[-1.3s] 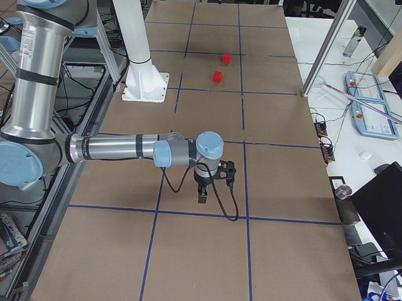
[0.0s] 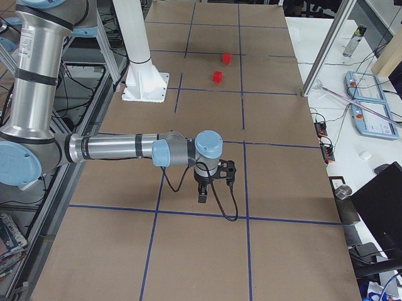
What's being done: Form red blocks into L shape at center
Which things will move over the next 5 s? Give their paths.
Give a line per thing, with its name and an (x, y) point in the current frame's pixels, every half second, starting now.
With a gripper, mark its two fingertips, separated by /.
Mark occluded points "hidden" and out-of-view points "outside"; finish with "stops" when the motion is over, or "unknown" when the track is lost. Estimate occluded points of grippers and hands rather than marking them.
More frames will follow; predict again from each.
red block: hidden hidden hidden hidden hidden (206, 162) (206, 162) (206, 162) (206, 143) (205, 115) (205, 86)
robot's right gripper: (202, 179)/(201, 199) (205, 176)/(206, 196) (204, 167)/(206, 187) (201, 162)/(206, 180) (204, 153)/(210, 170) (204, 149)/(209, 164) (203, 152)/(208, 166) (204, 155)/(209, 167) (207, 145)/(210, 153) (207, 102)/(208, 110) (205, 82)/(205, 89)

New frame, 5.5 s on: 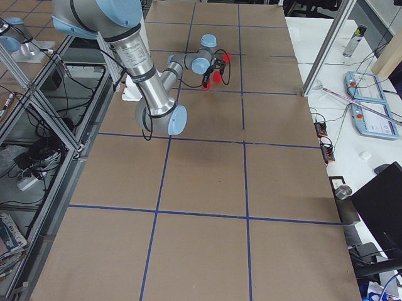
robot's left gripper: outside outside outside outside outside outside (225, 8)/(221, 12) (225, 30)/(220, 34) (220, 49)/(215, 53) (219, 58)/(214, 64) (215, 65)/(212, 72)
robot's right gripper: (206, 81)/(205, 87) (207, 81)/(206, 87) (207, 82)/(206, 88) (207, 83)/(206, 89) (207, 83)/(206, 90) (209, 77)/(207, 88) (211, 77)/(209, 89) (206, 88)/(205, 101) (203, 99)/(203, 113) stops

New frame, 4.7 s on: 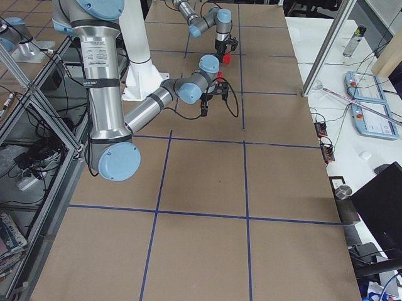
red block: (217, 77) (217, 77) (217, 77) (217, 77) (216, 79) (216, 81) (215, 84) (215, 87) stops
robot's left gripper: (218, 61)/(214, 67) (215, 67)/(212, 73) (215, 70)/(212, 77) (214, 73)/(213, 78) (218, 74)/(217, 79) (219, 80)/(219, 85) (214, 83)/(214, 88) (212, 84)/(212, 89) stops

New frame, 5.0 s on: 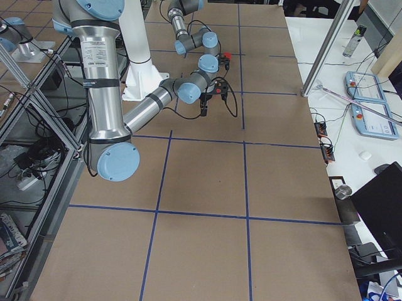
robot's left gripper: (211, 84)/(211, 89) (211, 83)/(211, 90) (213, 77)/(213, 86) (223, 61)/(222, 69) (230, 46)/(229, 54) (230, 45)/(229, 52) (226, 49)/(225, 56) (224, 51)/(223, 58) (224, 53)/(222, 59) (223, 54)/(222, 59) (225, 53)/(226, 57)

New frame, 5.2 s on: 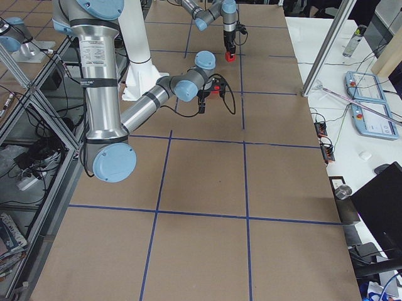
red block: (230, 56) (222, 64) (217, 70) (218, 73) (217, 77) (216, 79) (216, 80) stops
robot's left gripper: (225, 53)/(227, 57) (216, 63)/(222, 65) (210, 69)/(218, 71) (209, 75)/(217, 76) (209, 77)/(216, 77) (209, 78)/(217, 79) (208, 79)/(216, 79) (208, 80)/(216, 80) (208, 81)/(216, 81) (205, 80)/(218, 81) (205, 79)/(218, 79)

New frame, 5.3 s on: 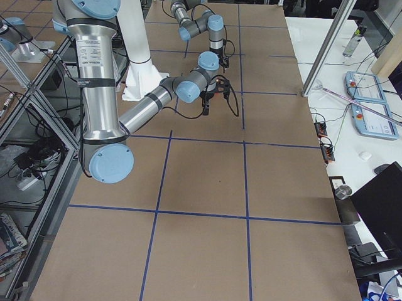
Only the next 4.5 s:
robot's left gripper: (207, 71)/(220, 72) (211, 53)/(223, 56) (217, 36)/(226, 41) (223, 15)/(227, 21) (224, 2)/(224, 8) outside outside stops
robot's right gripper: (205, 99)/(205, 114) (219, 109)/(218, 126) (229, 136)/(230, 153) (234, 156)/(236, 175) (233, 168)/(235, 189) (232, 173)/(234, 195) stops

